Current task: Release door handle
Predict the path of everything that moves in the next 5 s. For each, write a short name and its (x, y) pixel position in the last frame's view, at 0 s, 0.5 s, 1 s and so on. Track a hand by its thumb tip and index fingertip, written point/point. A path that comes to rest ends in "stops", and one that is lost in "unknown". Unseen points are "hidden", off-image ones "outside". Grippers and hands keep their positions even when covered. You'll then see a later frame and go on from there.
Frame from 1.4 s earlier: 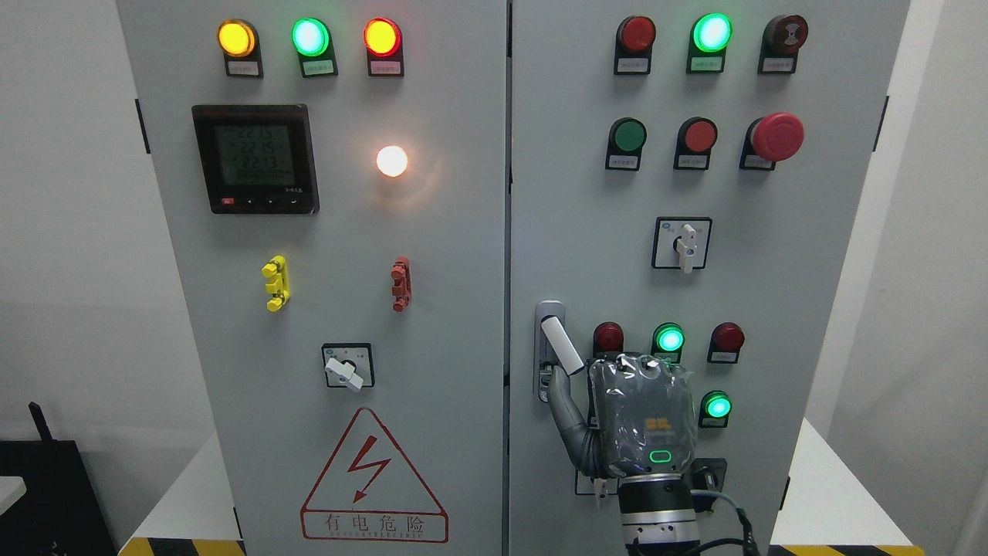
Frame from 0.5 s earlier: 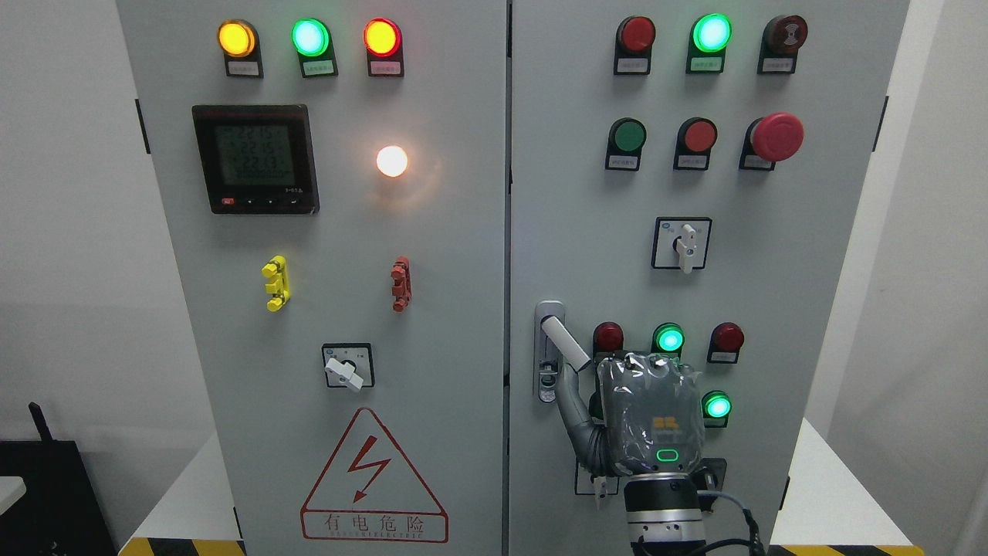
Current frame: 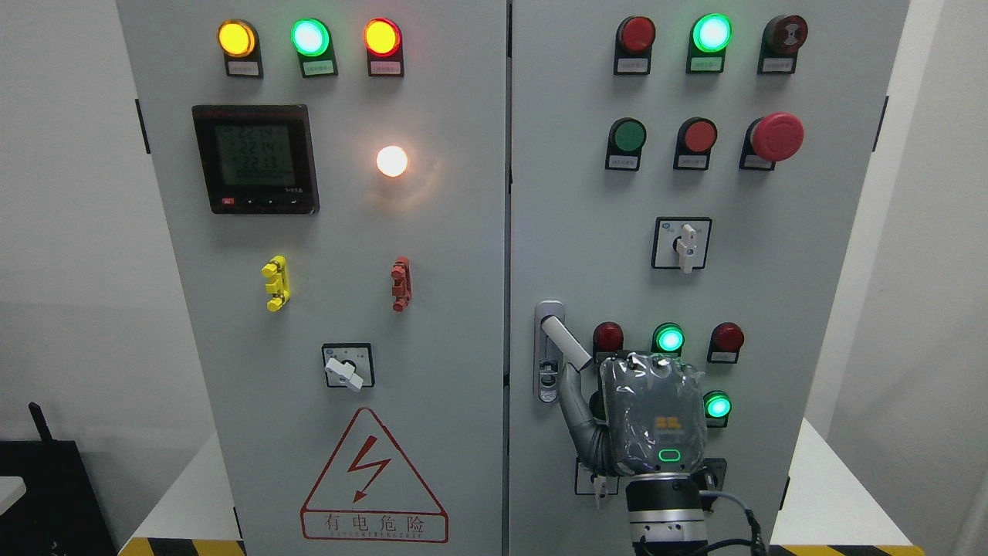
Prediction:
grey five-fingered robot hand: (568, 368)/(608, 361) (572, 366)/(611, 360) (576, 364)/(614, 359) (579, 362)/(617, 358) (581, 361)/(618, 356) (584, 359)/(621, 353) (587, 357)/(624, 350) (588, 355)/(625, 348) stops

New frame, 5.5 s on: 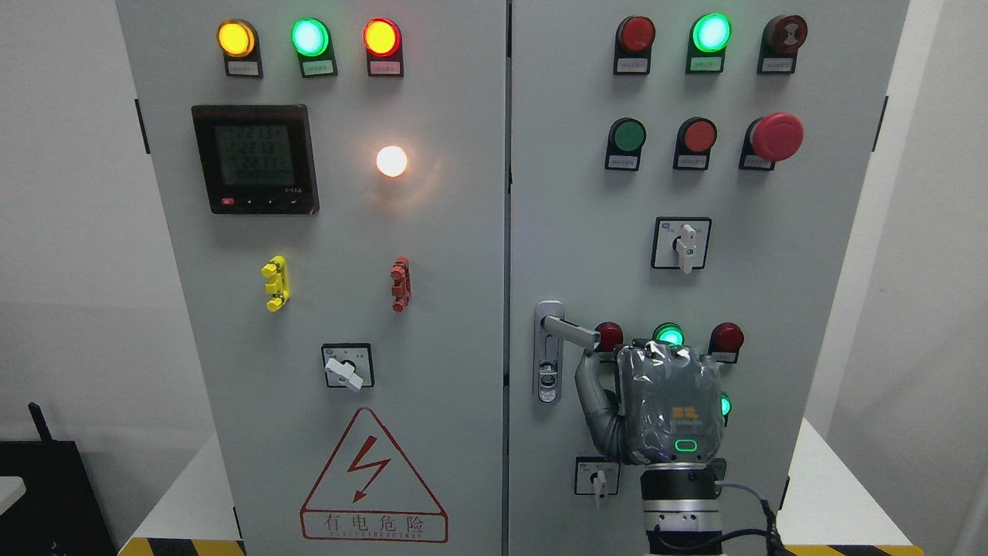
grey five-fingered robot hand: (587, 355)/(624, 351) (582, 369)/(618, 371) (569, 420)/(605, 414) (583, 455)/(619, 440) (604, 486)/(640, 462) (636, 497)/(670, 466) (673, 490)/(699, 456) (706, 477)/(719, 450) (727, 471)/(732, 452) (736, 454)/(738, 434) (733, 423)/(735, 405)

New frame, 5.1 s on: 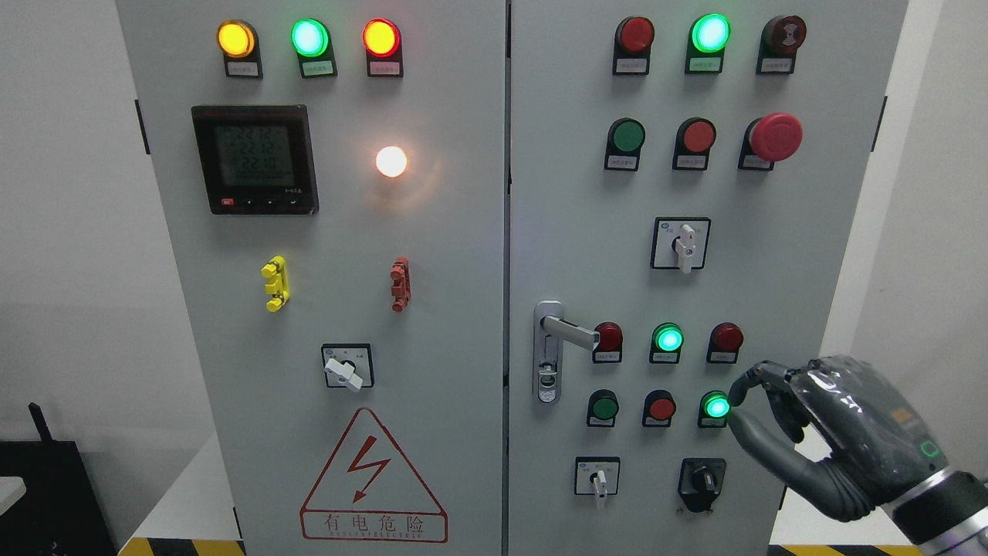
grey five-fingered robot hand: (732, 415)/(733, 398) (695, 379)/(700, 367) (658, 369)/(667, 357) (627, 363)/(639, 354) (621, 349)/(633, 340) (610, 343)/(621, 328) (602, 326)/(613, 312) (592, 320)/(604, 309) (585, 322)/(598, 311) stops

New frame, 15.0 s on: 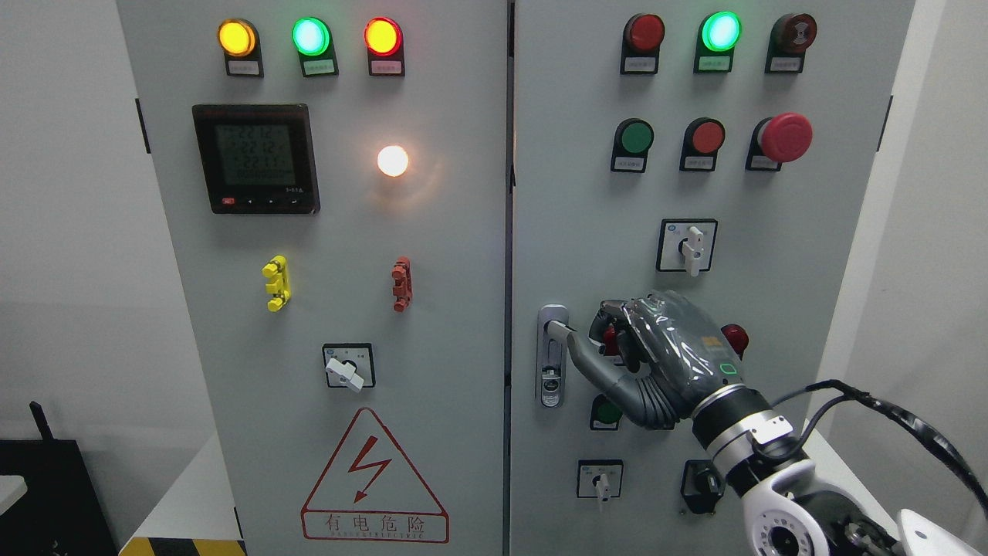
silver lever door handle: (577, 338) (579, 346) (579, 344) (579, 346) (579, 346) (579, 346) (579, 346) (579, 346) (583, 349) (591, 357) (599, 366)
grey five-fingered robot hand: (573, 335)/(594, 338) (575, 335)/(599, 342) (577, 337)/(604, 343) (577, 337)/(607, 343) (579, 331)/(607, 338) (576, 325)/(604, 335) (572, 320)/(600, 331) (561, 312)/(590, 324) (549, 297)/(578, 312) (543, 289)/(572, 302) (537, 281)/(566, 292)

